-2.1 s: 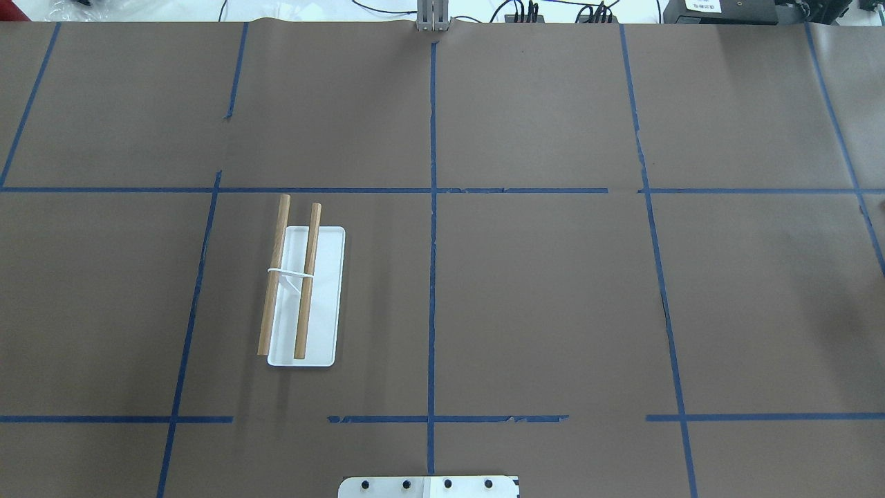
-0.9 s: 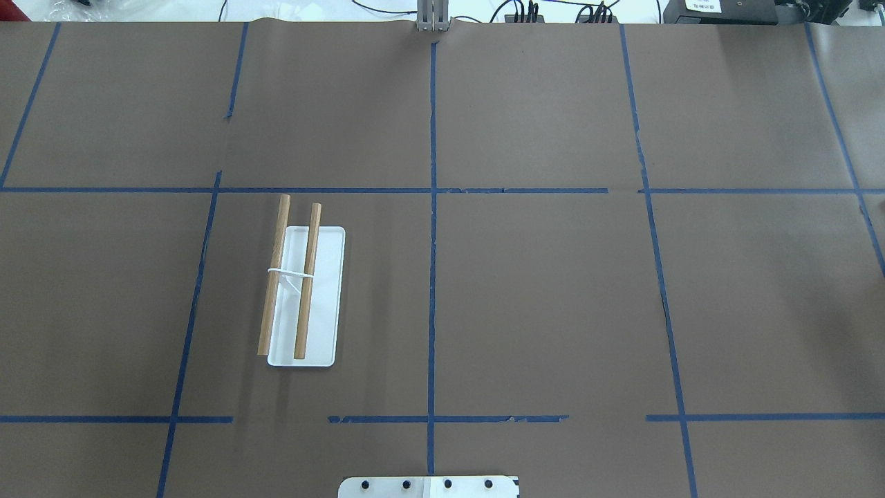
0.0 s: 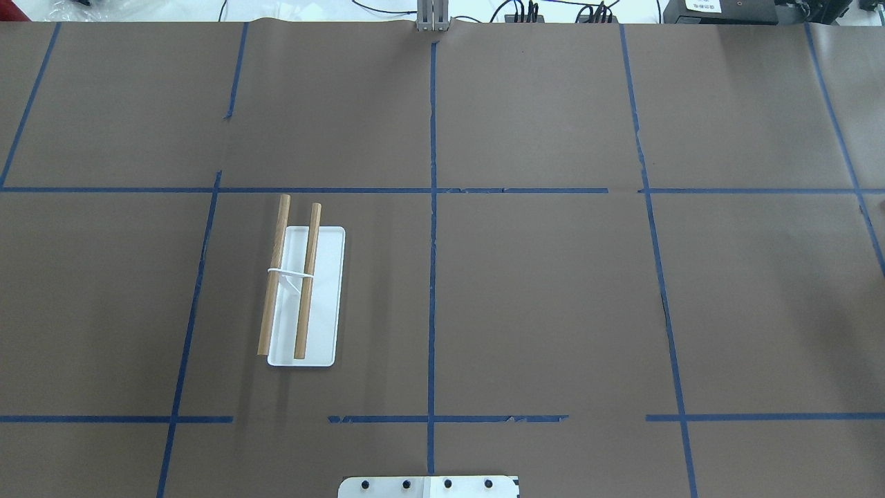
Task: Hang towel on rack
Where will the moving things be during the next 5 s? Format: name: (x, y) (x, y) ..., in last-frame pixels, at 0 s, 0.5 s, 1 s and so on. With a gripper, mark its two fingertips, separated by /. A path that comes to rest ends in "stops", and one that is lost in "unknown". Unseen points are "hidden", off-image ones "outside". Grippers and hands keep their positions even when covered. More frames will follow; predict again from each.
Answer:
purple towel: hidden hidden hidden hidden hidden hidden (873, 190) (841, 155) (757, 138) (678, 146) (613, 169)
robot's left gripper: outside outside outside outside outside outside outside outside outside/(33, 67) (153, 90)/(203, 71) (294, 150)/(344, 112)
robot's right gripper: outside outside outside outside outside outside outside outside (798, 118)/(799, 118) (698, 128)/(699, 127) (601, 163)/(602, 162)

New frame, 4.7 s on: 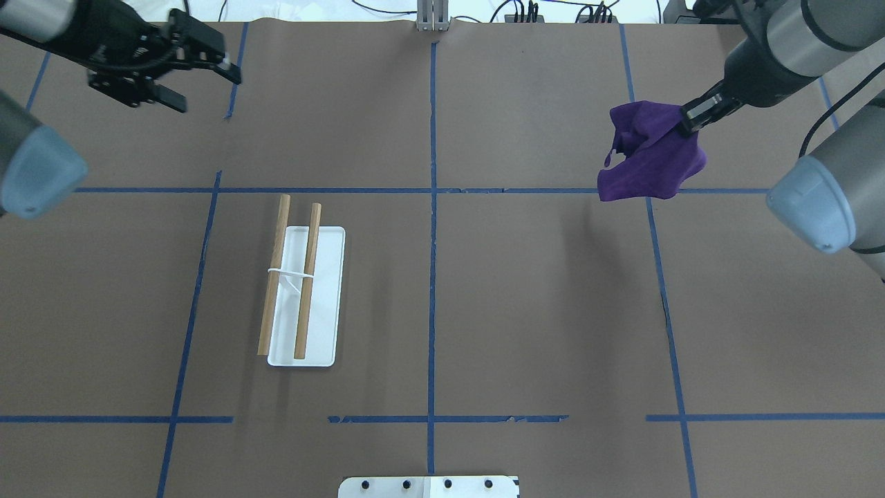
purple towel: (651, 152) (584, 182) (516, 211) (476, 230) (473, 235) (471, 240) (469, 243) (469, 244) (470, 246) (454, 254) (437, 261)
robot's left gripper: (224, 119)/(275, 90) (336, 169)/(384, 128) (376, 201)/(423, 159) (390, 217)/(434, 179) (404, 220)/(441, 186) (412, 218)/(449, 183) (417, 217)/(451, 184) (424, 222)/(456, 192) (434, 221)/(454, 203) (442, 214)/(443, 214) (439, 216)/(440, 215)
robot's right gripper: (660, 140)/(661, 139) (566, 182)/(567, 181) (517, 212)/(518, 210) (506, 217)/(507, 216) (500, 224)/(501, 223) (498, 230)/(499, 228) (496, 232)/(497, 230) (495, 232)/(496, 231) (495, 232)/(496, 231) (495, 235)/(497, 232) (494, 257)/(519, 221)

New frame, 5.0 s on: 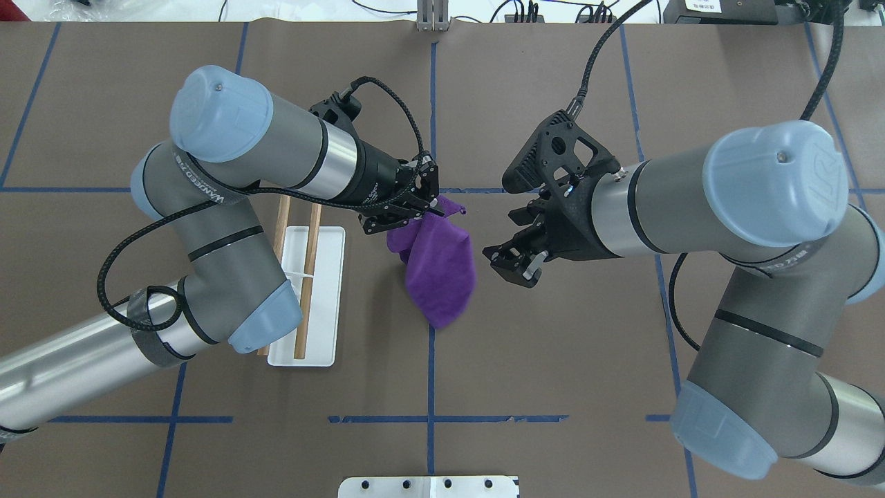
purple towel: (437, 261) (399, 268) (360, 269) (318, 257) (284, 248) (297, 249) stops
robot's left gripper: (439, 216)/(440, 215) (393, 228)/(394, 227) (329, 220)/(330, 220) (244, 226)/(245, 225) (198, 239)/(199, 239) (192, 241)/(204, 238) (121, 209)/(169, 212) outside/(16, 161) outside outside outside
robot's right gripper: (494, 257)/(519, 221) (551, 233)/(592, 193) (643, 177)/(682, 147) (778, 132)/(807, 101) (843, 129)/(871, 98) (880, 142)/outside outside outside stops

